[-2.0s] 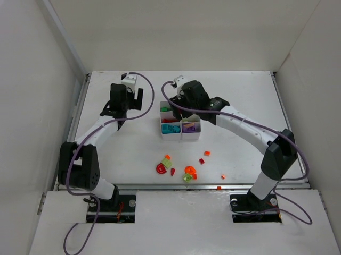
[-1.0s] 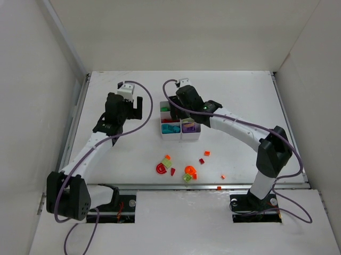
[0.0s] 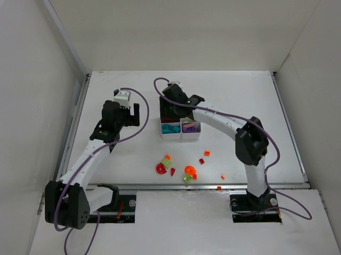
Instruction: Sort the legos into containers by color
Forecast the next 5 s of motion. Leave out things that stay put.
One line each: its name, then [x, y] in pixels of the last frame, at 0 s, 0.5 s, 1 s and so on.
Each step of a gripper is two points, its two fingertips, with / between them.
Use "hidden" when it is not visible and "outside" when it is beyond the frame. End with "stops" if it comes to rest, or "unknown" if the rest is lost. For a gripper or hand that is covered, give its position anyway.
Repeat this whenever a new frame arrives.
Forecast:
square lime green lego: [188, 178] [188, 178] [188, 178] [188, 178] [188, 178] [188, 178] hidden hidden hidden [194, 119] [192, 121]
robot's left gripper: [120, 112]/[138, 114] [120, 113]/[138, 115] [121, 113]/[138, 115] [121, 113]/[139, 116] [122, 114]/[140, 116] [125, 116]/[142, 119] [127, 117]/[144, 120] [126, 117]/[143, 120] [126, 117]/[143, 120] [125, 118]/[143, 121] [122, 117]/[140, 120]
robot's right gripper: [162, 116]/[174, 115] [162, 116]/[175, 116] [161, 117]/[176, 116] [163, 109]/[181, 108] [206, 138]/[208, 138] [181, 178]/[190, 169] [182, 180]/[190, 173] [184, 181]/[188, 177] [177, 142]/[183, 139] [190, 114]/[197, 114] [182, 110]/[198, 107]

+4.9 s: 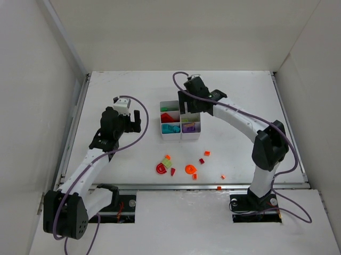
larger lime green lego: [167, 163] [167, 163] hidden [164, 162] hidden hidden hidden [190, 116] hidden [191, 117] hidden
robot's left gripper: [122, 117]/[140, 120] [120, 115]/[138, 118] [118, 115]/[136, 118] [117, 116]/[136, 119] [118, 118]/[137, 120] [118, 119]/[136, 121] [115, 120]/[134, 121] [112, 120]/[131, 120] [113, 120]/[132, 121] stops
robot's right gripper: [183, 110]/[199, 108] [167, 157]/[178, 147] [164, 165]/[172, 158] [164, 165]/[168, 162] [166, 163]/[170, 159] [166, 147]/[170, 144] [189, 109]/[194, 108] [190, 119]/[194, 118] [185, 119]/[196, 118] [191, 119]/[202, 119] [186, 118]/[196, 117]

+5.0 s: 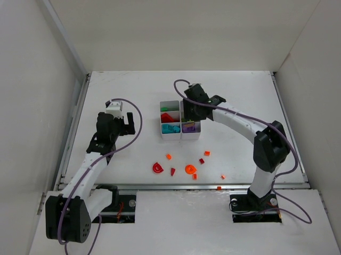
robot's right gripper: [187, 118]/[196, 117] [187, 118]/[193, 117] [187, 117]/[193, 117] [186, 114]/[192, 116] [186, 112]/[196, 117] [185, 110]/[199, 112] [202, 145]/[215, 146] [204, 151]/[214, 152] [206, 153]/[211, 153] [199, 103]/[203, 103] [187, 103]/[194, 102]

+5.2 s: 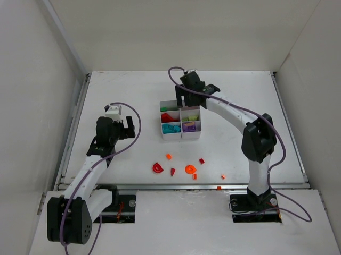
small orange lego: [219, 188] [219, 188] [219, 188] [218, 188] [215, 188] [223, 189] [237, 190] stops
robot's left gripper: [116, 126]/[133, 126] [116, 126]/[134, 126] [117, 125]/[135, 126] [118, 126]/[136, 126] [119, 126]/[137, 127] [118, 126]/[136, 126] [118, 125]/[136, 126] [116, 124]/[134, 125] [116, 125]/[134, 125] [115, 123]/[134, 124] [144, 113]/[154, 130]
robot's right gripper: [181, 103]/[198, 101] [207, 137]/[226, 138] [211, 184]/[225, 184] [212, 186]/[221, 187] [214, 186]/[217, 187] [212, 183]/[215, 183] [201, 134]/[201, 134] [222, 158]/[238, 164] [218, 171]/[236, 177] [215, 168]/[234, 170] [211, 117]/[230, 121]

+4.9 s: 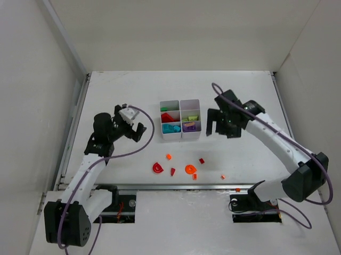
robot's left gripper: [132, 116]/[146, 128] [207, 138]/[195, 154] [234, 171]/[219, 175] [241, 181]/[230, 183] [235, 188]/[222, 189] [242, 189]/[227, 190] [244, 189]/[228, 190] [240, 186]/[222, 187] [237, 185]/[219, 183] [204, 167]/[189, 175] [178, 138]/[176, 155]
robot's right gripper: [209, 134]/[227, 136] [233, 93]/[254, 98] [229, 93]/[250, 96] [225, 100]/[244, 102] [226, 103]/[246, 103] [228, 108]/[248, 107] [229, 110]/[249, 109] [231, 110]/[251, 109] [235, 112]/[256, 111] [234, 140]/[255, 141] [228, 164]/[248, 166]

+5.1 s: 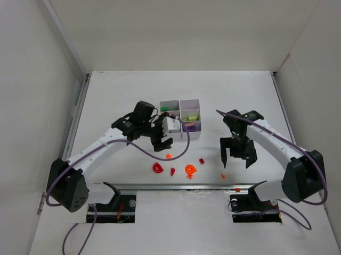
robot's left gripper: [170, 131]/[172, 147] [155, 125]/[163, 138] stops
robot's right gripper: [226, 166]/[246, 167] [223, 174]/[242, 181] [219, 186]/[237, 193] [215, 190]/[234, 193] [207, 171]/[225, 169] [210, 144]/[228, 141] [227, 134]/[240, 125] [247, 166]/[251, 150] [245, 155]/[251, 137] [240, 123]/[258, 111] [223, 154]/[243, 152]

